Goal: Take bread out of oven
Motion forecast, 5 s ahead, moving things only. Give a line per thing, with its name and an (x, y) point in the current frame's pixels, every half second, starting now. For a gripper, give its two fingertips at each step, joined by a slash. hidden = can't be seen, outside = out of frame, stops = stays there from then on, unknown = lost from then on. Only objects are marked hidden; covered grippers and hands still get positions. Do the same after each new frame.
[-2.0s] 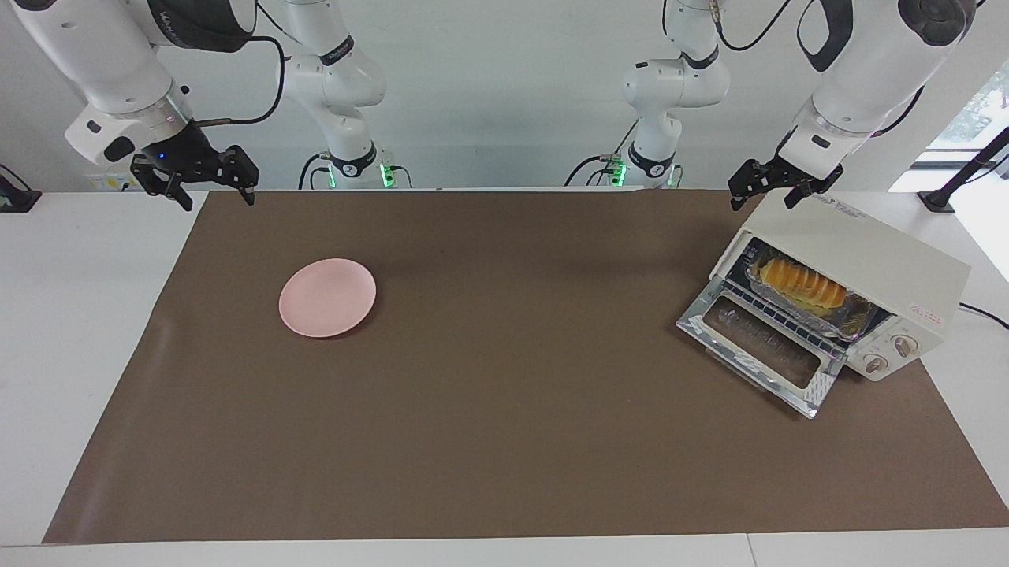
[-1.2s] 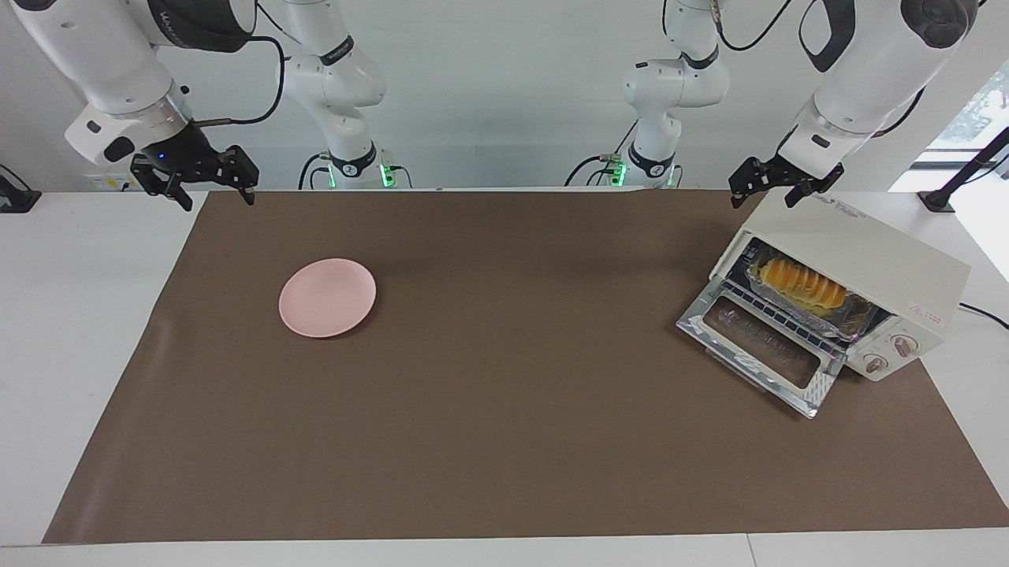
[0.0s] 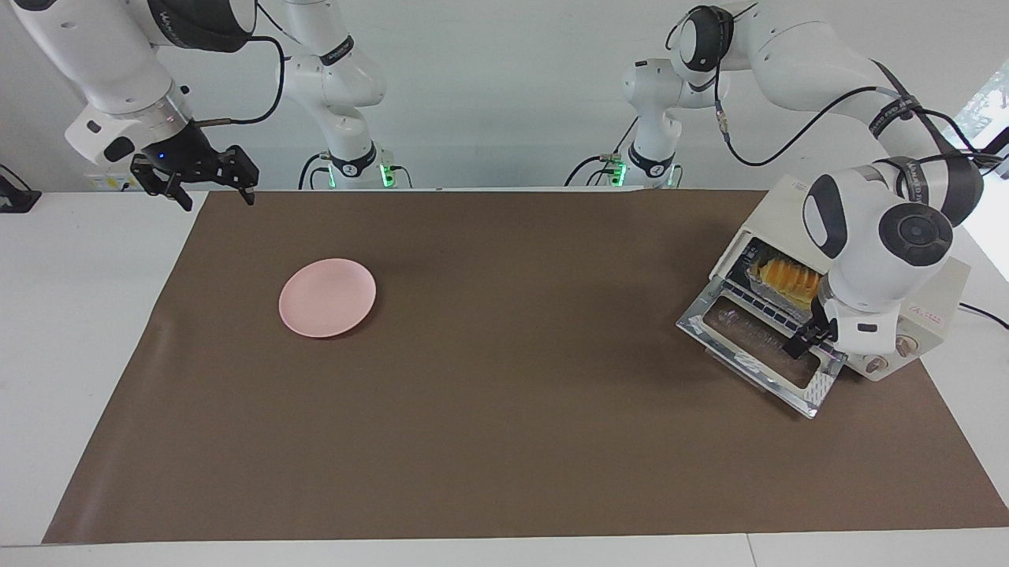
ridged yellow bread loaf: (802, 283) (802, 283) (802, 283) (788, 308) (587, 316) (539, 320) (521, 321) stops
aluminium foil tray: (806, 294) (806, 294) (806, 294) (793, 317) (589, 314) (540, 318) (519, 321) stops
robot's left gripper: (800, 354)/(835, 322) (774, 333)/(805, 303) (769, 331)/(788, 314) (730, 333)/(731, 332) (555, 317)/(556, 317) (489, 321)/(490, 321) (484, 321)/(508, 318) (652, 290)/(696, 271) (772, 206)/(818, 196) (742, 196)/(791, 190) (738, 204)/(786, 198)
robot's right gripper: (191, 206)/(249, 201) (191, 206)/(249, 201) (191, 206)/(249, 201) (191, 206)/(249, 201) (191, 206)/(249, 201) (193, 204)/(251, 199) (198, 200)/(255, 194) (238, 203)/(295, 199) (369, 239)/(421, 238) (447, 309)/(493, 308) (462, 332)/(504, 330)

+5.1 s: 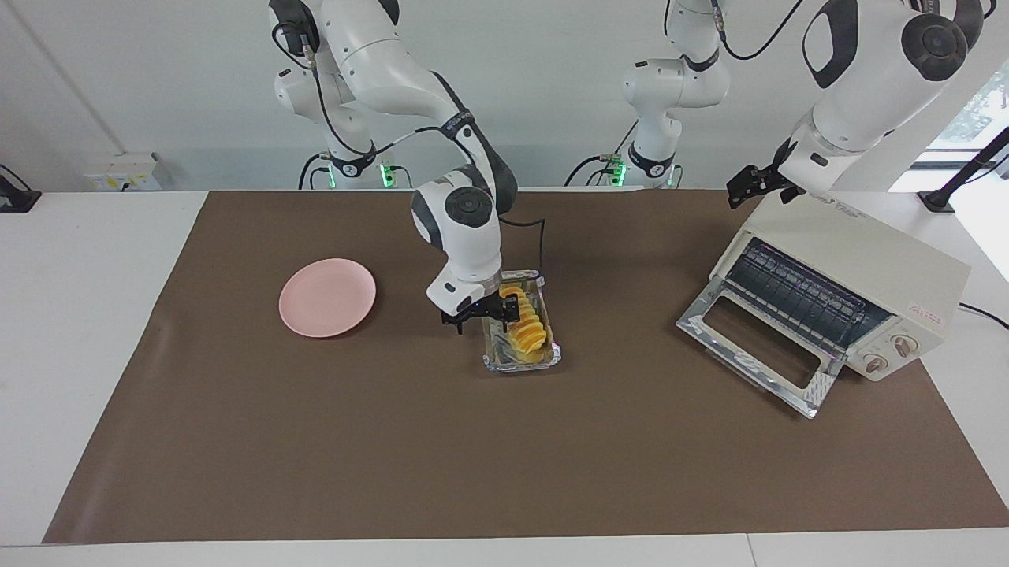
ridged yellow bread loaf: (520, 320) (520, 321) (520, 325) (433, 363) (360, 396) (344, 405) (344, 406) (344, 406) (344, 406) (344, 408) (337, 395)
aluminium foil tray: (517, 321) (516, 322) (515, 327) (425, 364) (349, 398) (332, 409) stops
robot's right gripper: (462, 333)/(501, 332) (481, 338)/(487, 337) (480, 336)/(480, 336) (369, 379)/(370, 378) (311, 416)/(312, 416) (298, 427)/(299, 427) (283, 412)/(319, 406) (304, 420)/(357, 410) (307, 424)/(357, 416) (328, 427)/(350, 425) (332, 420)/(337, 420)

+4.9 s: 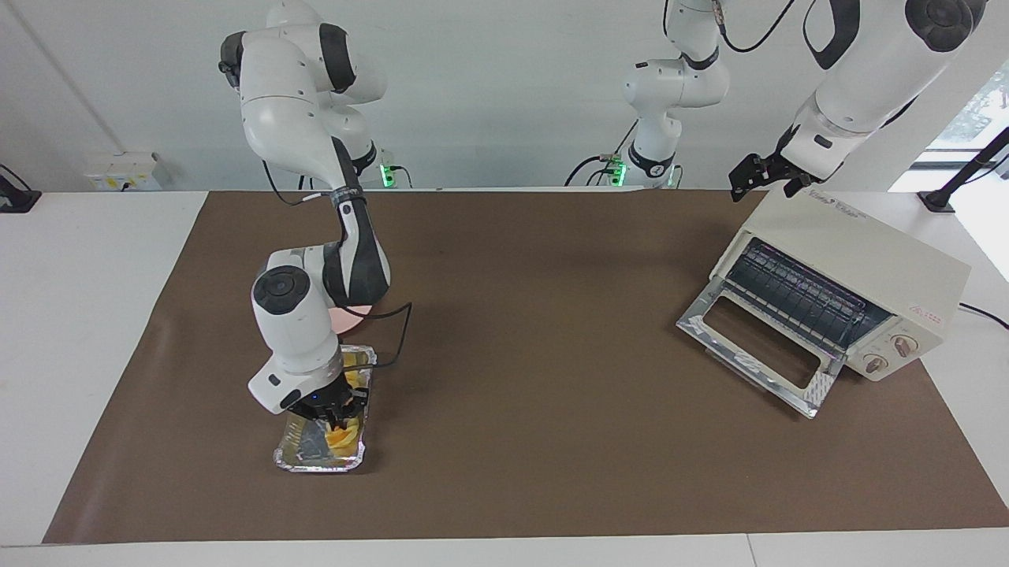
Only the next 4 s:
ridged yellow bread loaf: (342, 409) (323, 356) (306, 278) (323, 284) (332, 301) stops
robot's right gripper: (334, 426)/(340, 425) (317, 384)/(321, 384) (298, 296)/(302, 295) (320, 297)/(323, 296) (330, 317)/(333, 316) (307, 309)/(344, 306) (242, 259)/(297, 253) (218, 203)/(277, 195) (208, 200)/(267, 192)

